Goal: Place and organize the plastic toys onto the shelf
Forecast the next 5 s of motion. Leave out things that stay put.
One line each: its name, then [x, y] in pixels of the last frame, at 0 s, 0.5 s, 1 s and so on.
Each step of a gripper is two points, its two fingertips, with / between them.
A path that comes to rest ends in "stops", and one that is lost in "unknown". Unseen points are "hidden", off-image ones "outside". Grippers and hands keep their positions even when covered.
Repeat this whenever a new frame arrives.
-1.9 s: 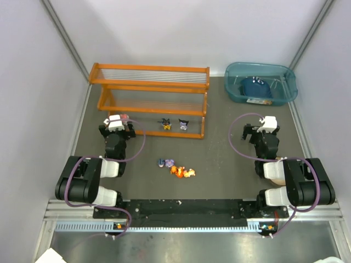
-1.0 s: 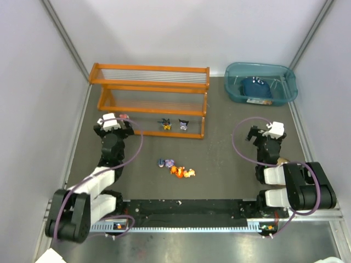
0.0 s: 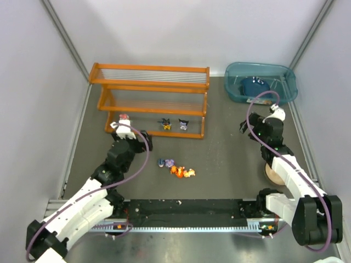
robot's left gripper: [132, 135]/[150, 134] [149, 151]/[166, 154] [158, 161]/[175, 166] [155, 164]/[173, 167] [157, 164]/[174, 166] [159, 163]/[175, 165] [161, 163]/[175, 165] [162, 163]/[172, 164] [166, 163]/[170, 163] [167, 161]/[168, 162] [167, 163]/[170, 163]
robot's right gripper: [242, 124]/[258, 131] [238, 126]/[254, 132] [236, 129]/[252, 135] [235, 130]/[251, 135] [235, 130]/[251, 135] [234, 131]/[250, 135] stops

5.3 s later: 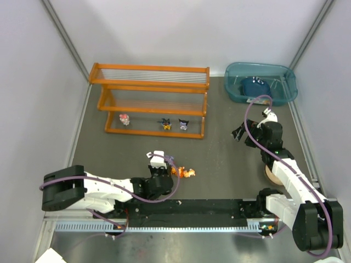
purple bunny toy: [169, 160] [170, 161] hidden [171, 162] hidden [167, 163] [167, 163] [166, 162] [166, 162] [166, 162] [161, 151]
robot's left gripper: [167, 164]/[170, 165] [167, 164]/[172, 165] [165, 166]/[173, 166] [166, 165]/[175, 166] [164, 165]/[174, 166] [159, 166]/[170, 167] [160, 164]/[172, 167] [162, 162]/[171, 164] [163, 161]/[171, 164] [164, 161]/[170, 163] [161, 153]/[168, 154]

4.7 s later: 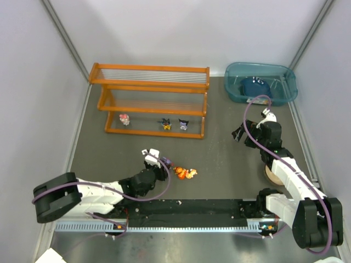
purple bunny toy: [166, 162] [157, 141] [147, 131] [148, 126] [148, 127] [146, 126] hidden hidden hidden hidden hidden
robot's left gripper: [164, 161]/[170, 163] [154, 141]/[160, 142] [144, 130]/[150, 130] [145, 126]/[151, 126] [145, 127]/[151, 127] [143, 124]/[149, 124] [141, 122]/[147, 121] stops

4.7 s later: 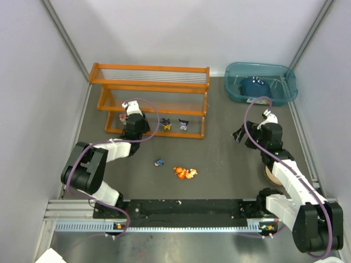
robot's left gripper: [140, 123]/[146, 121] [140, 123]/[146, 122] [140, 123]/[146, 122] [141, 123]/[146, 122] [141, 123]/[147, 122] [140, 124]/[148, 122] [140, 124]/[149, 122] [140, 125]/[149, 123] [140, 125]/[150, 124] [140, 129]/[150, 128] [143, 134]/[153, 135]

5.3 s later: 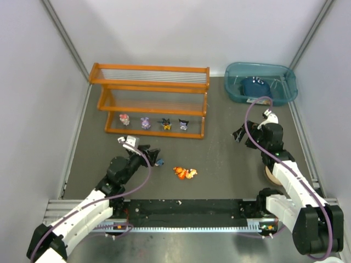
small blue toy: [159, 163] hidden hidden hidden [159, 163] [159, 162] [161, 161] [160, 153] [146, 132] [117, 105] hidden
robot's left gripper: [150, 146]/[159, 149] [158, 157]/[168, 163] [154, 160]/[164, 164] [153, 162]/[161, 164] [152, 161]/[161, 163] [154, 160]/[162, 163] [156, 160]/[160, 162] [158, 154]/[163, 156] [139, 123]/[144, 123] [111, 106]/[116, 105] [110, 103]/[114, 101]

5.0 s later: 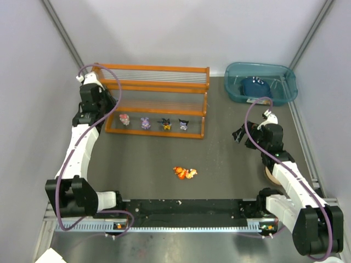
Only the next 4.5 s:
robot's left gripper: [110, 103]/[114, 101] [106, 102]/[111, 99] [108, 101]/[112, 98] [110, 104]/[114, 102] [115, 104]/[119, 101] [118, 103]/[122, 101] [117, 104]/[122, 101] [116, 105]/[124, 100] [107, 101]/[118, 96] [153, 143]/[164, 147]

